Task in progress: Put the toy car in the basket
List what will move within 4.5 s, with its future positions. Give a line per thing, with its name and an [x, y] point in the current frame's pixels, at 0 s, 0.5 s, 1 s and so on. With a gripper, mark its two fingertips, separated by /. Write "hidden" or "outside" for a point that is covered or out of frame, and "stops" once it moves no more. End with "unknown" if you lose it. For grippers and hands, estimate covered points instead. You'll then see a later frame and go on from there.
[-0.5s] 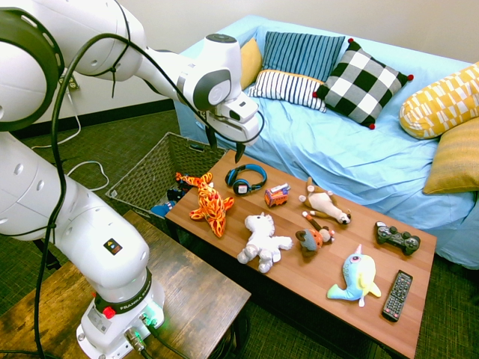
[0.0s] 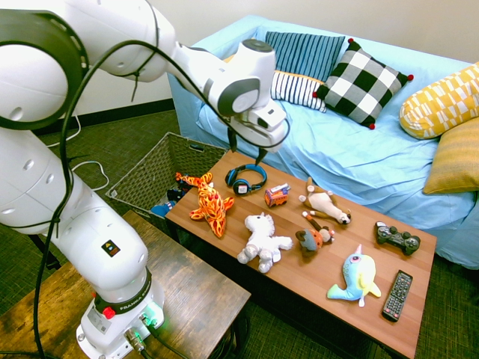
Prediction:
orange toy truck: [277, 196] [277, 196] [277, 197] [277, 196] [276, 195] [277, 190] [276, 179] [217, 161] [184, 163] hidden
gripper: [258, 163]/[238, 150] [280, 174]/[263, 159] [284, 194]/[272, 179] [286, 196]/[274, 182] [285, 191]/[276, 182] [290, 185]/[285, 181] [285, 159]/[281, 155] [219, 134]/[214, 132] [171, 139]/[168, 138] [176, 128]/[172, 128]

